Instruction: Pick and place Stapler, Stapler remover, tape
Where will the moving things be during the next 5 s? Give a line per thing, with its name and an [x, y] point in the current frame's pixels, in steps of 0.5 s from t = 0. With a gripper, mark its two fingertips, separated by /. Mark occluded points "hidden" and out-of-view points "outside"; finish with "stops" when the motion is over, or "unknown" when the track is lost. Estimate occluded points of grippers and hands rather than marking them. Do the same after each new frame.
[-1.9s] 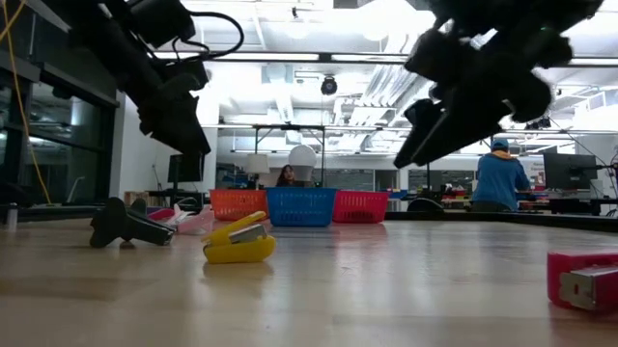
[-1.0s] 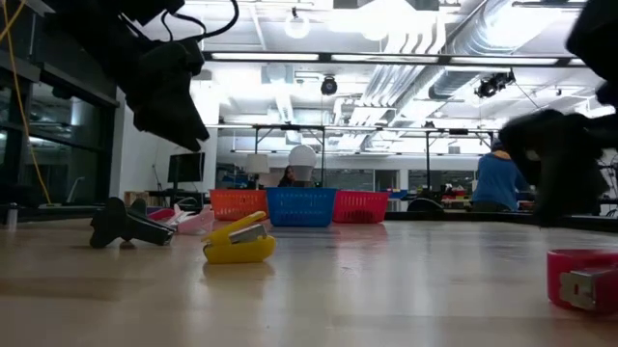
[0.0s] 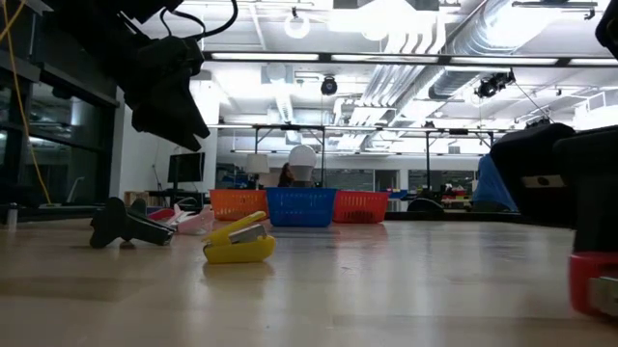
pink stapler: [603, 284] [507, 264] [402, 215] [339, 167] [316, 170] hidden hidden hidden hidden hidden hidden
robot's left gripper: [199, 146]/[207, 134] [199, 146]/[207, 135] [199, 145]/[206, 139] [189, 146]/[200, 145] [165, 151]/[179, 156] [153, 150]/[171, 157] [151, 167]/[168, 173] [142, 202]/[152, 207] [141, 207]/[152, 211] [152, 203]/[162, 205] [146, 205]/[157, 206]
robot's right gripper: outside/[592, 305] [598, 295]/[568, 288] [387, 219]/[384, 218] [343, 167]/[343, 167] [318, 170]/[319, 170] [317, 193]/[318, 191] [316, 178]/[317, 174] [331, 174]/[330, 170] [333, 175]/[331, 171] [338, 178]/[336, 173] [341, 179]/[339, 175]

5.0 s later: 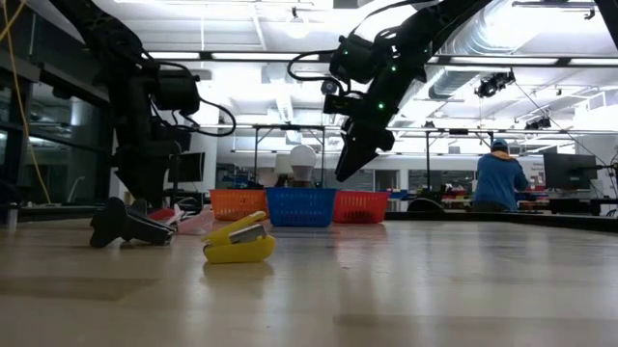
purple tape roll: [150, 215] [150, 215] [150, 215] [149, 213] [148, 209] [156, 193] [204, 131] [251, 68] [255, 58] stops
robot's left gripper: [146, 205]/[157, 206] [141, 211]/[151, 212] [141, 212]/[147, 212] [136, 216]/[141, 216] [131, 226]/[134, 227] [160, 201]/[161, 200] [229, 126]/[228, 124] [255, 62]/[253, 60] [257, 51]/[255, 49] stops
robot's right gripper: [341, 179]/[339, 175] [342, 180]/[340, 175] [342, 180]/[340, 175] [343, 174]/[341, 170] [349, 177]/[346, 173] [328, 160]/[322, 160] [290, 127]/[287, 125] [277, 77]/[278, 74] [276, 55]/[278, 52] [270, 52]/[272, 50] [270, 50]/[273, 47]

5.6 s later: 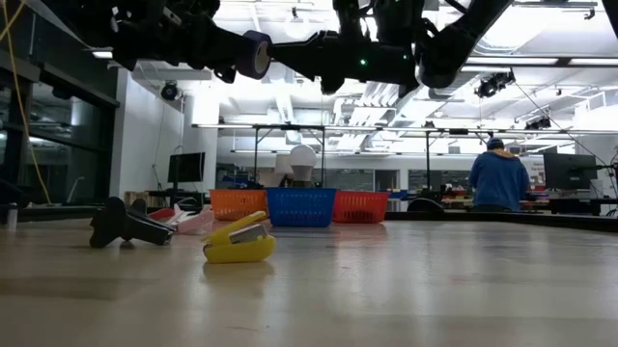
purple tape roll: [254, 55] [256, 46] [256, 44] [257, 48] [259, 60] [285, 107] [339, 158] [357, 170] hidden hidden hidden
robot's left gripper: [257, 48]/[255, 46] [258, 38]/[256, 35] [258, 37]/[256, 35] [259, 38]/[256, 35] [263, 48]/[253, 38] [255, 103]/[257, 99] [243, 120]/[247, 119] [240, 124]/[244, 123] [239, 126]/[243, 125] [234, 132]/[239, 131] [234, 132]/[238, 131]
robot's right gripper: [269, 49]/[273, 47] [270, 48]/[273, 45] [264, 43]/[267, 40] [265, 45]/[266, 44] [265, 53]/[266, 53] [283, 108]/[284, 107] [343, 153]/[344, 152] [363, 168]/[364, 168] [364, 179]/[365, 179] [367, 194]/[368, 194] [364, 193]/[367, 193]

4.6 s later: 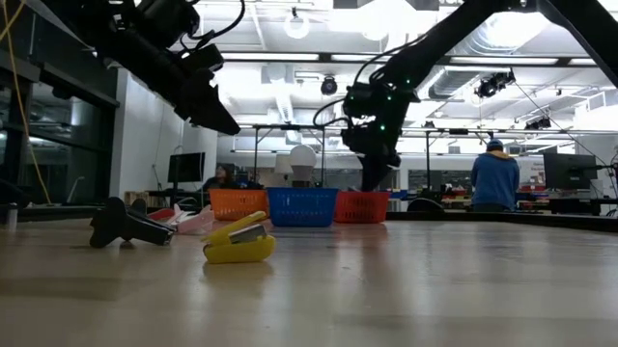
blue tape roll: hidden hidden hidden hidden hidden hidden hidden hidden hidden [146, 117] [247, 87]
robot's left gripper: [234, 132]/[239, 131] [234, 133]/[238, 132] [201, 145]/[204, 142] [146, 166]/[150, 157] [78, 170]/[84, 159] outside outside outside outside [175, 97]/[175, 96] [267, 85]/[268, 85]
robot's right gripper: [366, 194]/[367, 194] [364, 193]/[368, 193] [370, 176]/[375, 177] [388, 183]/[390, 184] [402, 154]/[404, 155] [412, 154]/[410, 155] [406, 148]/[403, 148] [407, 146]/[402, 147] [408, 143]/[402, 144] [393, 117]/[385, 119] [358, 98]/[348, 100]

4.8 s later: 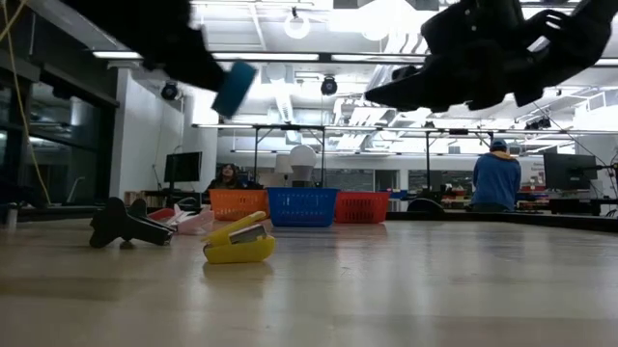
blue tape roll: [234, 90] [268, 83] [283, 85] [289, 78] [291, 74] [312, 105] [328, 127] [340, 146] [341, 161] [338, 176] [336, 184]
robot's left gripper: [240, 90]/[241, 90] [282, 81]/[283, 81] [284, 87]/[285, 88] [291, 85]/[292, 85] [294, 80]/[295, 79] [277, 90]/[286, 94] [239, 93]/[247, 102] [224, 93]/[231, 100] [197, 102]/[204, 110] stops
robot's right gripper: [374, 95]/[366, 97] [322, 93]/[312, 96] [290, 81]/[281, 85] [289, 67]/[282, 70] [287, 63]/[285, 64] [298, 96]/[297, 98] [350, 132]/[350, 134] [342, 142]/[342, 144] [332, 167]/[332, 168] [333, 172]/[333, 173] [330, 180]/[329, 183]

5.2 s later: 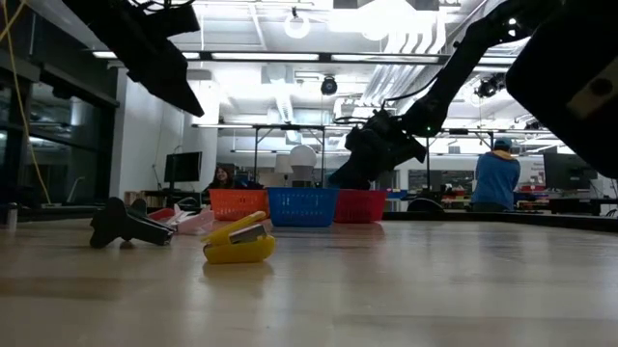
blue tape roll: [335, 187] [341, 182] [337, 180] [338, 183] [337, 183] [340, 182] [340, 176] stops
robot's right gripper: [330, 179]/[329, 185] [333, 171]/[333, 178] [329, 169]/[328, 176] [330, 172]/[329, 178] [330, 176]/[330, 179] [331, 176]/[332, 178] [338, 168]/[339, 170] [333, 164]/[333, 167] [333, 165]/[334, 170] [332, 162]/[334, 174] [338, 159]/[339, 167]

